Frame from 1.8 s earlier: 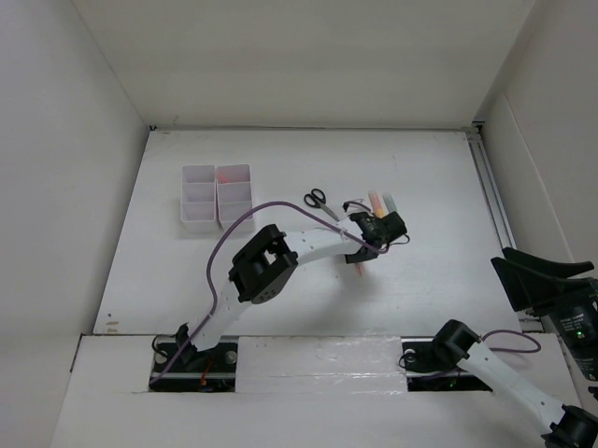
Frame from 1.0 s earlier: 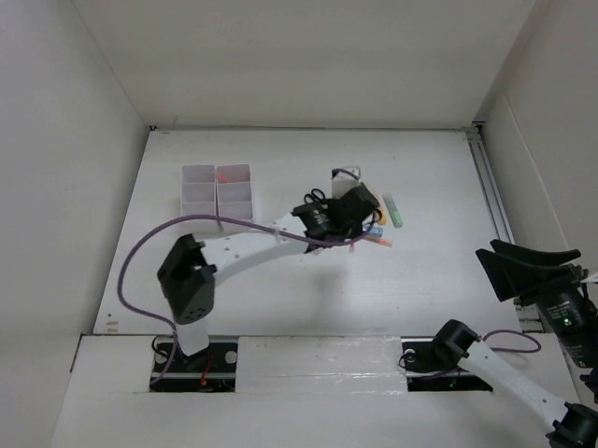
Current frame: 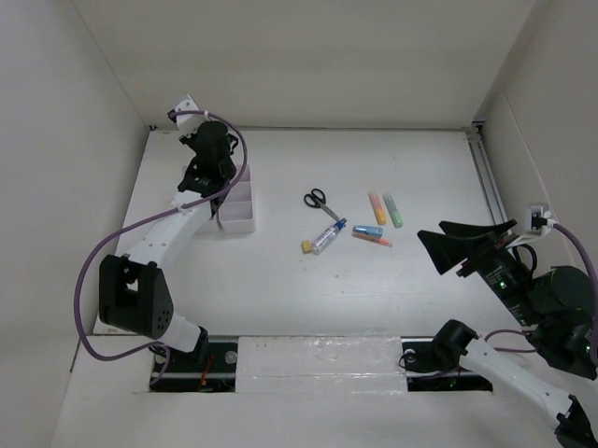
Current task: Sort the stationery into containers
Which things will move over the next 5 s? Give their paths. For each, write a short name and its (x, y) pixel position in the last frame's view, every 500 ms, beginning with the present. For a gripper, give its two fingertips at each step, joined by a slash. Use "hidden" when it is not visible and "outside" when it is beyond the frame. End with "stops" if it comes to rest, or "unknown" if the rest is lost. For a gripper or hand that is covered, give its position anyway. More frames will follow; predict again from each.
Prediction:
robot's left gripper: (205, 128)/(208, 127) (217, 143)/(220, 142) (222, 153)/(225, 151) (225, 157)/(227, 156) (229, 159)/(231, 158) (232, 164)/(236, 162) (217, 164)/(245, 145) (307, 179)/(337, 158) (356, 247)/(380, 230) (359, 250)/(376, 237) (358, 251)/(373, 237)
robot's right gripper: (420, 229)/(441, 221) (414, 231)/(435, 223) (414, 233)/(435, 224) (416, 235)/(436, 225) (420, 238)/(440, 227) (427, 239)/(446, 227) (425, 242)/(444, 228) (468, 219)/(491, 223) (489, 226)/(507, 230) (482, 235)/(498, 235) (495, 242)/(508, 238)

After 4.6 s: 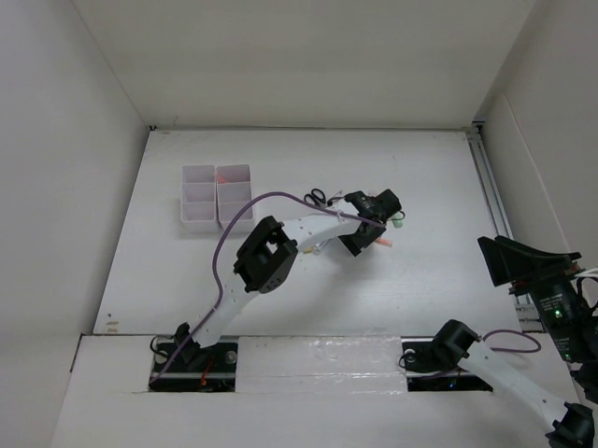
thin orange pen: (372, 239) (372, 239) (372, 239) (372, 239) (372, 240) (371, 241) (367, 244) (364, 247) (343, 244) hidden hidden
clear bottle with blue cap: (328, 237) (328, 237) (328, 237) (328, 237) (328, 237) (328, 237) (328, 237) (328, 237) (320, 231) stops
robot's left gripper: (358, 251)/(372, 240) (358, 251)/(373, 236) (364, 244)/(376, 232) (363, 244)/(372, 235) (363, 245)/(370, 239) (361, 247)/(369, 241) (361, 248)/(364, 246) (359, 248)/(361, 247) (333, 247)/(336, 247) (317, 182)/(319, 182) (251, 151)/(253, 149)
robot's right gripper: (483, 236)/(499, 235) (500, 245)/(513, 241) (513, 255)/(522, 246) (522, 258)/(529, 247) (533, 263)/(538, 251) (540, 266)/(544, 254) (545, 268)/(548, 255) (546, 272)/(547, 257) (516, 261)/(523, 248) (488, 244)/(500, 234) (444, 232)/(463, 223)

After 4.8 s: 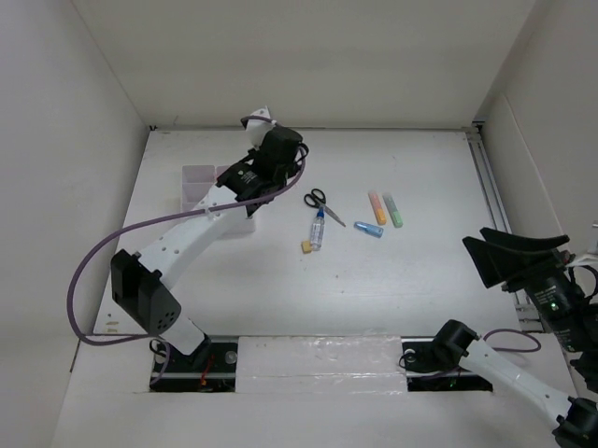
robot's left gripper: (284, 160)/(287, 159) (224, 148)/(226, 146) (209, 144)/(211, 143) (216, 155)/(218, 153) (224, 159)/(226, 157) (225, 159)/(226, 158) (232, 165)/(234, 163) (230, 170)/(233, 167) (218, 172)/(244, 148) (216, 151)/(248, 127) (287, 199)/(321, 192)
robot's right gripper: (467, 235)/(483, 227) (433, 227)/(453, 218) (424, 229)/(444, 218) (422, 230)/(442, 218) (425, 233)/(445, 220) (428, 235)/(447, 221) (429, 235)/(448, 222) (431, 236)/(450, 223) (431, 235)/(450, 222) (400, 214)/(431, 220) (429, 215)/(458, 224)

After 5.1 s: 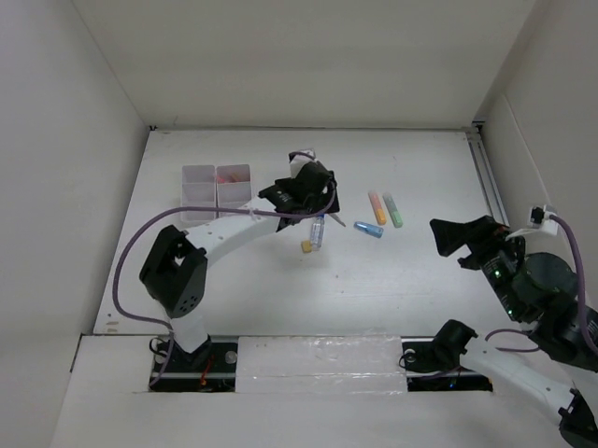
clear bottle with blue cap: (318, 230) (318, 230) (318, 230) (318, 230) (318, 230) (316, 227) (279, 160) hidden hidden hidden hidden
robot's left gripper: (298, 207)/(332, 203) (300, 214)/(332, 213) (304, 218)/(329, 220) (303, 227)/(327, 231) (309, 226)/(327, 229) (314, 226)/(322, 227) (280, 153)/(289, 151) (192, 142)/(199, 135) (160, 144)/(166, 135) (171, 158)/(175, 151) (174, 166)/(179, 158)
robot's right gripper: (434, 219)/(462, 227) (425, 228)/(453, 231) (433, 236)/(458, 238) (437, 243)/(459, 241) (443, 247)/(463, 243) (447, 247)/(466, 243) (452, 248)/(472, 243) (434, 244)/(456, 237) (430, 245)/(452, 237) (429, 245)/(450, 237) (436, 249)/(456, 240)

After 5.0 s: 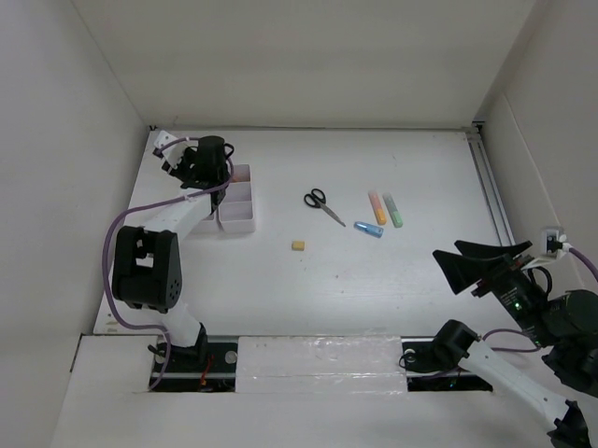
robot's left gripper: (174, 166)/(179, 158) (176, 168)/(180, 160) (179, 169)/(183, 162) (181, 168)/(186, 160) (178, 167)/(184, 157) (161, 152)/(178, 116) (253, 188)/(288, 173) (289, 229)/(322, 227) (286, 247)/(316, 246) (287, 245)/(308, 244) (294, 245)/(302, 245)
robot's right gripper: (436, 249)/(456, 240) (439, 251)/(460, 241) (440, 252)/(461, 242) (441, 253)/(461, 242) (443, 255)/(462, 243) (420, 245)/(444, 237) (408, 235)/(437, 235) (415, 240)/(441, 238) (415, 245)/(439, 241) (418, 247)/(441, 242) (422, 249)/(445, 243)

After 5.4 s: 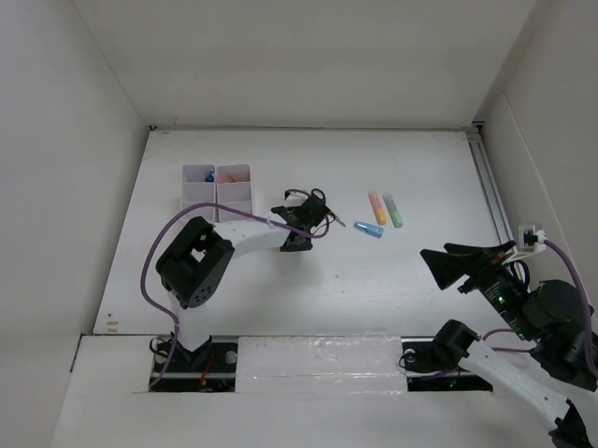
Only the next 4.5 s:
robot's left gripper: (291, 246)/(299, 245) (263, 180)/(272, 176) (186, 181)/(192, 174) (190, 195)/(196, 188) (193, 194)/(199, 187) (194, 194)/(200, 188) (192, 199)/(204, 185) (180, 195)/(203, 168) (248, 190)/(280, 172) (291, 210)/(322, 197)
robot's right gripper: (423, 249)/(445, 243) (422, 249)/(445, 243) (422, 248)/(445, 242) (413, 247)/(438, 240) (415, 248)/(439, 240) (413, 248)/(437, 240) (412, 249)/(436, 241) (411, 249)/(435, 241) (416, 228)/(446, 233) (409, 229)/(438, 232)

